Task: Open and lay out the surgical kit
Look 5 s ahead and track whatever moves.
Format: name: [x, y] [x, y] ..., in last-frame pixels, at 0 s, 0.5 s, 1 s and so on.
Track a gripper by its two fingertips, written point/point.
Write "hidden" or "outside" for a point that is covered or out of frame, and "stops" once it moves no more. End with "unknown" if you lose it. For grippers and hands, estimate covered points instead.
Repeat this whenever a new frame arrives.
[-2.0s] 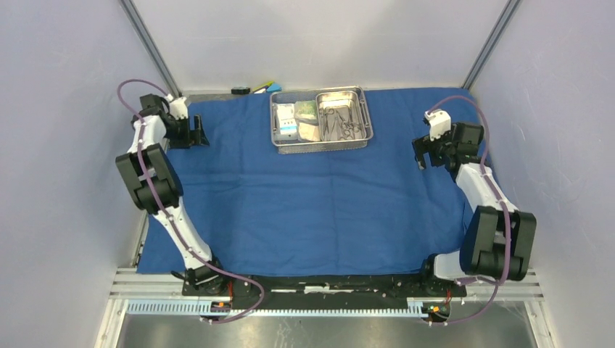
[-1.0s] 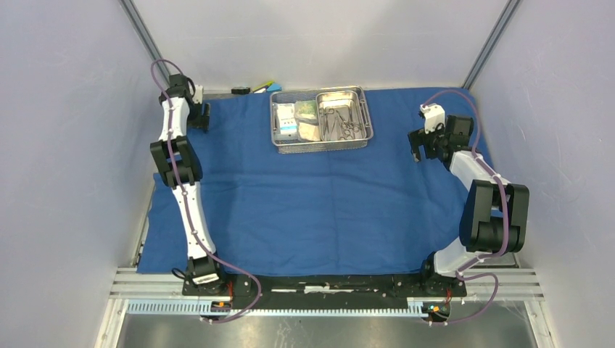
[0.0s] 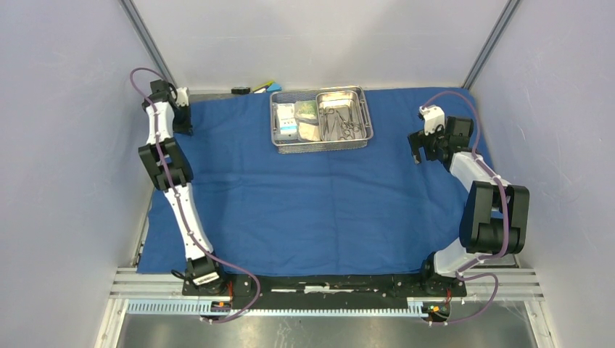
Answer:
robot's left gripper: [192, 135]/[192, 135] [180, 123]/[193, 121] [196, 126]/[215, 120] [201, 133]/[220, 128] [205, 139]/[224, 134] [209, 137]/[227, 135] [215, 138]/[217, 137] [216, 133]/[229, 131] [243, 124]/[257, 124] [241, 130]/[256, 129] [250, 130]/[250, 130]
robot's right gripper: [413, 153]/[436, 144] [412, 152]/[435, 141] [398, 140]/[422, 131] [402, 142]/[426, 134] [393, 128]/[416, 124] [390, 133]/[412, 129] stops

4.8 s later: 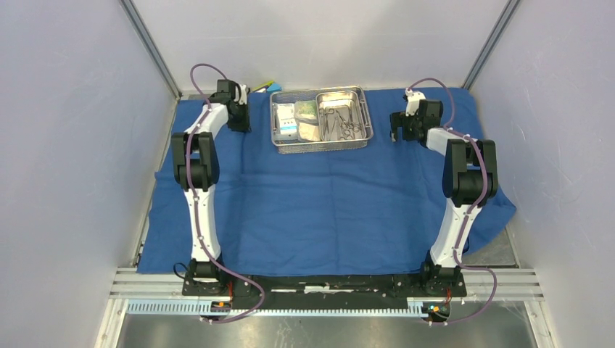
robot's left gripper: [247, 131]/[251, 131] [248, 128]/[248, 128] [246, 124]/[246, 124] [245, 122]/[245, 122] [229, 124]/[240, 122] [203, 120]/[225, 117] [191, 133]/[213, 131] [179, 134]/[199, 133] [171, 136]/[192, 135] [178, 125]/[199, 120] [242, 89]/[260, 83]
robot's right gripper: [392, 134]/[414, 130] [391, 134]/[414, 130] [392, 134]/[414, 131] [392, 132]/[414, 128] [395, 132]/[416, 128] [402, 123]/[424, 120] [401, 129]/[423, 125] [402, 131]/[424, 126] [403, 133]/[425, 128] [401, 131]/[423, 125] [388, 129]/[409, 124]

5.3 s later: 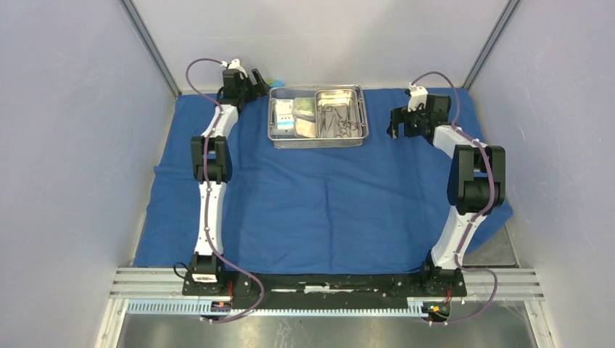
robot's left gripper: [253, 94]/[270, 87] [252, 83]/[272, 81] [251, 85]/[271, 83] [239, 96]/[259, 92] [243, 104]/[263, 102] [243, 107]/[256, 109] [251, 110]/[251, 110] [232, 110]/[253, 112] [200, 116]/[220, 110] [195, 122]/[213, 112] [189, 125]/[205, 113]
robot's right gripper: [388, 131]/[409, 126] [387, 129]/[408, 125] [386, 130]/[407, 125] [386, 130]/[406, 125] [385, 131]/[406, 127] [385, 131]/[406, 127] [385, 131]/[406, 127] [389, 131]/[410, 127] [394, 131]/[415, 131] [408, 129]/[429, 132] [423, 138]/[445, 143]

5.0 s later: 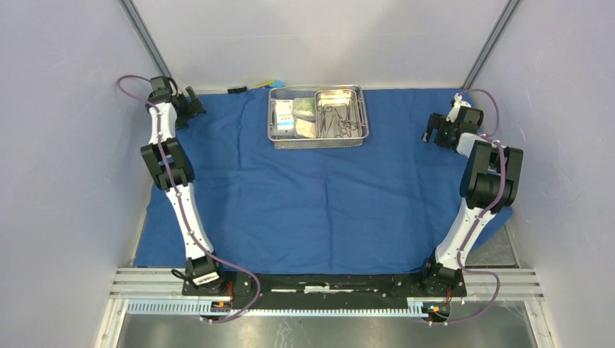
robot's left gripper: [188, 125]/[205, 113] [189, 125]/[206, 113] [184, 112]/[206, 108] [186, 169]/[210, 178] [185, 171]/[209, 181] [184, 170]/[208, 181] [186, 169]/[209, 182] [188, 169]/[210, 182] [192, 170]/[214, 182] [193, 168]/[215, 180] [189, 159]/[212, 171]
robot's right gripper: [424, 138]/[447, 143] [422, 142]/[445, 145] [421, 144]/[446, 136] [442, 213]/[464, 197] [464, 236]/[487, 218] [479, 254]/[504, 237] [485, 256]/[514, 244] [487, 256]/[520, 253] [491, 256]/[524, 261] [491, 240]/[527, 248] [467, 233]/[498, 226]

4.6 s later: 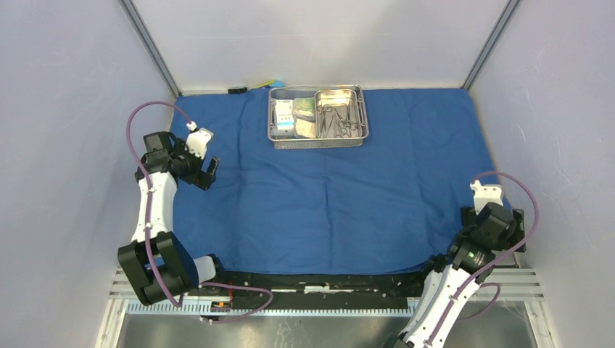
robot's left gripper: [192, 166]/[214, 178] [188, 157]/[211, 168] [188, 159]/[211, 167] [186, 160]/[210, 168] [186, 160]/[210, 168] [185, 161]/[208, 168] [186, 162]/[209, 169] [190, 160]/[213, 168] [192, 166]/[215, 174] [184, 169]/[208, 175] [150, 205]/[175, 203]
robot's right gripper: [485, 233]/[521, 236] [461, 234]/[490, 224] [447, 235]/[466, 221] [454, 228]/[472, 217] [460, 228]/[470, 223] [471, 228]/[471, 228] [517, 240]/[517, 240] [507, 273]/[508, 274] [531, 272]/[542, 276] [490, 216]/[522, 213] [441, 197]/[467, 185]

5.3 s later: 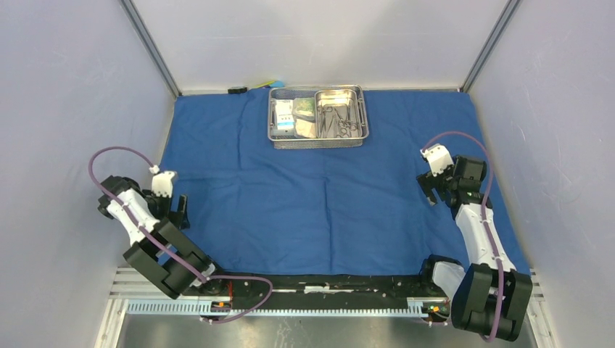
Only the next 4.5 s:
robot's left gripper: [164, 223]/[188, 226] [170, 242]/[181, 244] [157, 257]/[169, 260] [160, 198]/[183, 207] [181, 145]/[202, 141] [210, 118]/[227, 110] [213, 123]/[229, 114] [207, 122]/[223, 111] [204, 126]/[219, 114] [194, 154]/[216, 156]
robot's right gripper: [430, 191]/[454, 178] [433, 192]/[457, 180] [434, 193]/[459, 180] [431, 186]/[455, 172] [418, 151]/[443, 140] [414, 131]/[440, 125] [416, 132]/[440, 130] [426, 128]/[451, 125] [421, 134]/[446, 131] [422, 167]/[446, 154]

